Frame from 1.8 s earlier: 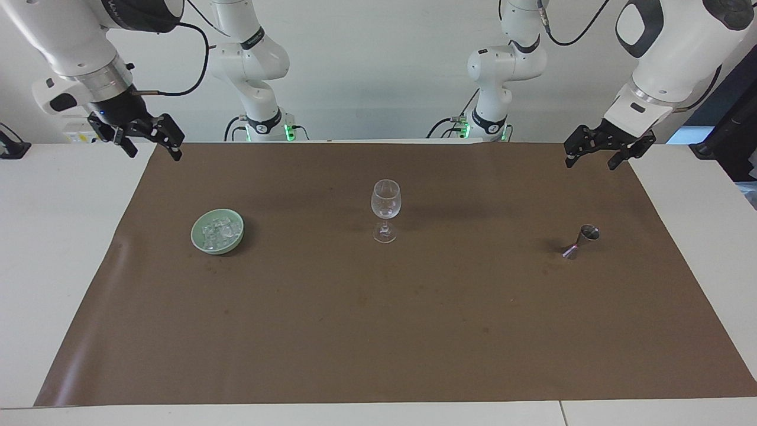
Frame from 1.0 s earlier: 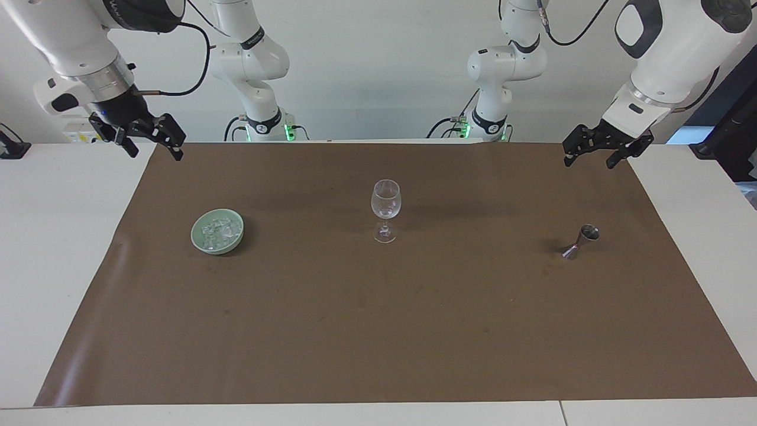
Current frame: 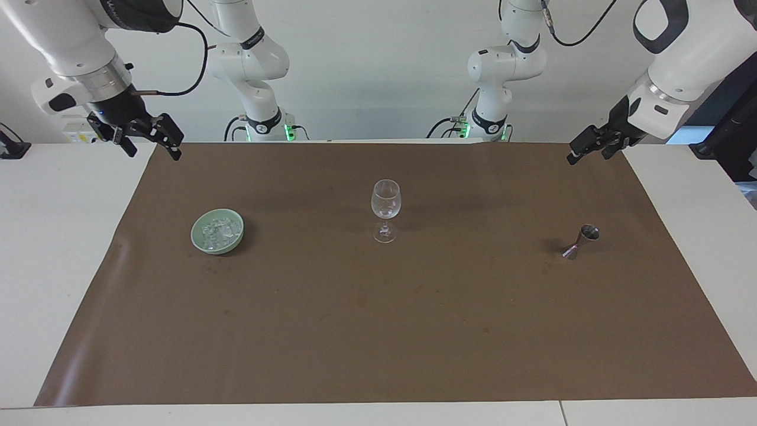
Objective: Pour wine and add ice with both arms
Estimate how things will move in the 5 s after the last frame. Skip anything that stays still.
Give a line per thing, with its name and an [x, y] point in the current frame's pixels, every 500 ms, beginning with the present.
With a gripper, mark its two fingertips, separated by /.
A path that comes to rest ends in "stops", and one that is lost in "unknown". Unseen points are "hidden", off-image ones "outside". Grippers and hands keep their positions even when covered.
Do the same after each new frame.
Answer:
steel jigger: [581, 243] [581, 243] [581, 243] [581, 243] [581, 243] [581, 243] [581, 243] [580, 242] [574, 232] [549, 204] [501, 187]
robot's left gripper: [573, 161]/[605, 155] [594, 196]/[604, 174] [624, 241]/[614, 211] [629, 254]/[613, 225] [608, 257]/[591, 228] [591, 260]/[571, 233] [586, 260]/[566, 234] [575, 253]/[568, 244] [567, 245]/[563, 238] [548, 215]/[545, 209] [496, 191]/[495, 184]

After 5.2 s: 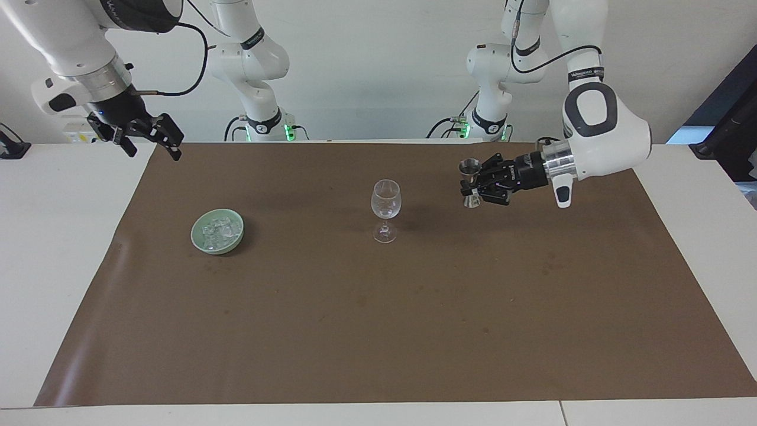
steel jigger: [471, 182] [423, 185] [420, 189] [416, 192] [414, 195] [413, 193] [416, 189] [412, 186] [416, 186] [432, 190] [477, 196]
robot's left gripper: [465, 193]/[464, 186] [422, 197]/[422, 190] [419, 202]/[419, 195] [414, 203]/[415, 196] [416, 209]/[417, 203] [413, 203]/[415, 197] [417, 201]/[419, 195] [413, 197]/[415, 191] [415, 195]/[416, 190] [433, 201]/[433, 195] [480, 209]/[479, 201]
robot's right gripper: [134, 153]/[175, 157] [134, 153]/[175, 157] [134, 153]/[175, 157] [135, 153]/[176, 156] [143, 151]/[183, 154] [169, 169]/[208, 169] [190, 204]/[227, 193] [194, 224]/[225, 207] [208, 235]/[233, 220] [212, 239]/[233, 226] [215, 240]/[234, 228]

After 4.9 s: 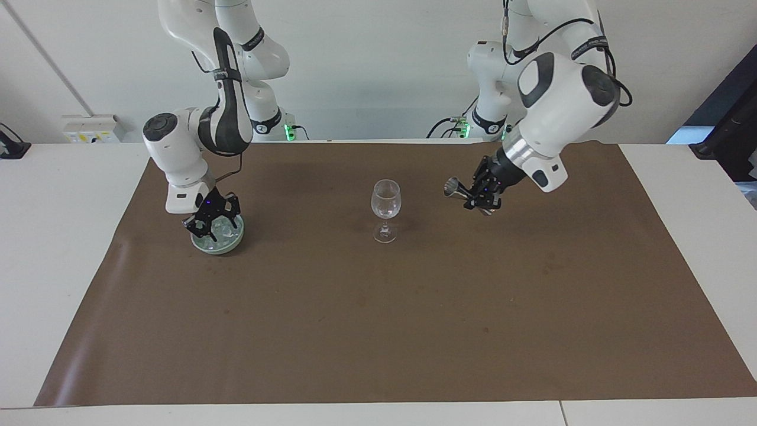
steel jigger: [467, 195] [516, 200] [548, 215] [570, 237] stops
clear ice cube: [225, 231] [225, 231] [225, 231] [226, 232] [228, 231] [238, 222] [318, 195] [384, 182] [389, 187] [386, 208] [386, 211]
robot's left gripper: [469, 207]/[468, 200] [514, 211]/[512, 204] [543, 225]/[539, 219] [567, 249]/[563, 243] [568, 251]/[564, 245] [564, 245]/[559, 239] [598, 252]/[575, 227] [625, 242]/[607, 218] [649, 218]/[640, 197] [609, 200]/[630, 189] [593, 191]/[626, 186]
robot's right gripper: [215, 240]/[233, 228] [217, 238]/[233, 228] [220, 237]/[231, 230] [222, 236]/[231, 231] [223, 236]/[230, 232] [233, 225]/[241, 221] [315, 196]/[325, 194] [383, 182]/[392, 180] [384, 189]/[393, 188] [377, 188]/[398, 185] [335, 190]/[373, 189]

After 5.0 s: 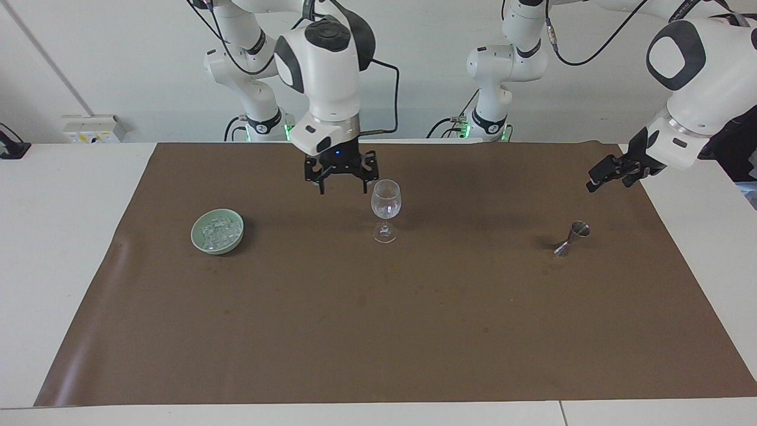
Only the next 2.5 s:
robot's left gripper: [592, 189]/[626, 184] [575, 170]/[612, 167] [572, 166]/[609, 165] [578, 164]/[617, 162] stops
robot's right gripper: [327, 192]/[365, 191] [197, 188]/[238, 196] [125, 165]/[168, 171] [119, 142]/[161, 147] [115, 143]/[156, 146] [126, 147]/[170, 148]

